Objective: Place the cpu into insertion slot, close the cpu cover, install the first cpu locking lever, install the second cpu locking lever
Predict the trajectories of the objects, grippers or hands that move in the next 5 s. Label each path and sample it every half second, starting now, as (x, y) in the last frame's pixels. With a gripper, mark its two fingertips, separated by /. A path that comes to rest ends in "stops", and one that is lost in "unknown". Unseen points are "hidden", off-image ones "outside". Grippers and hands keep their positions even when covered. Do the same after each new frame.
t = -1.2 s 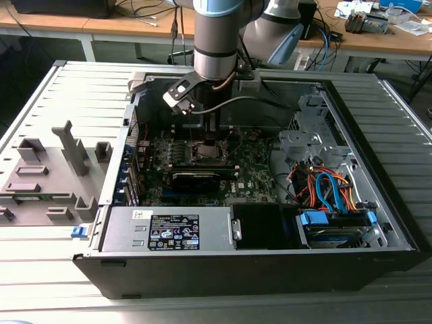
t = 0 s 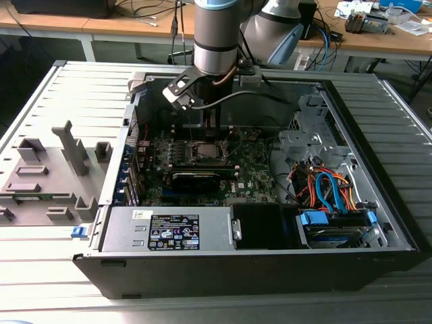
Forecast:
gripper: (210, 142)/(210, 142) (210, 141)/(210, 140) (210, 140)/(210, 140) (210, 138)/(210, 138) (211, 136)/(211, 136) (211, 134)/(211, 133) (211, 130)/(211, 130) (211, 125)/(211, 125) stops

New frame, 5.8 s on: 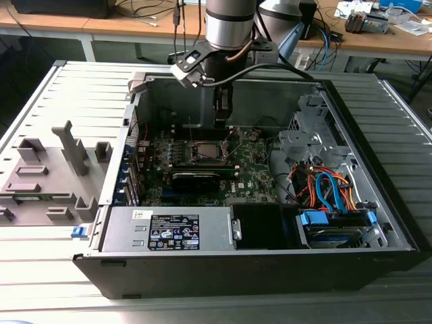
gripper: (220, 128)/(220, 128) (230, 129)/(230, 129) (237, 129)/(237, 129) (244, 131)/(244, 130) (251, 133)/(251, 133) (254, 133)/(253, 133) (253, 136)/(253, 136) stops

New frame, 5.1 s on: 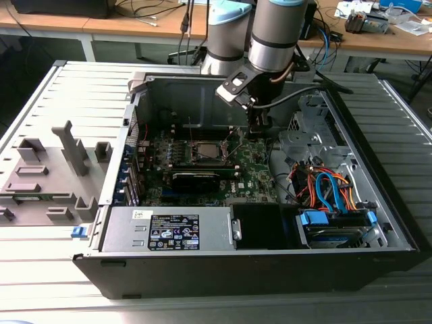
metal cpu cover: (232, 145) (230, 144) (229, 144) (228, 143) (227, 143) (222, 144) (216, 147) (210, 149) stops
cpu locking lever: (230, 134) (229, 133) (228, 133) (226, 132) (225, 132) (224, 132) (222, 132) (220, 132) stops
gripper: (252, 138)/(251, 138) (247, 138)/(247, 138) (244, 138)/(244, 138) (242, 138)/(242, 138) (239, 138)/(239, 138) (235, 138)/(235, 138) (231, 138)/(231, 138) (228, 139)/(228, 139) (225, 140)/(225, 139) stops

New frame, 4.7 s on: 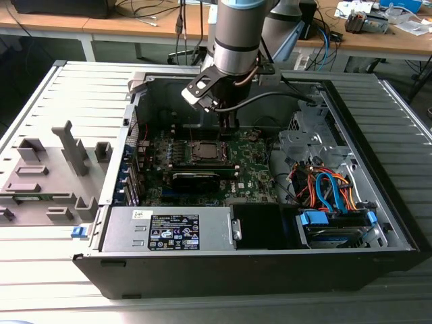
cpu locking lever: (219, 132) (217, 132) (214, 134) (212, 136) (210, 138) (209, 140) stops
gripper: (224, 141)/(224, 140) (221, 141)/(221, 141) (217, 143)/(217, 143) (211, 145)/(211, 145) (209, 148)/(209, 148) (206, 150)/(206, 149) (205, 152)/(204, 151) (203, 152)/(203, 152) (203, 151)/(203, 151) (205, 150)/(205, 150) (208, 148)/(208, 148)

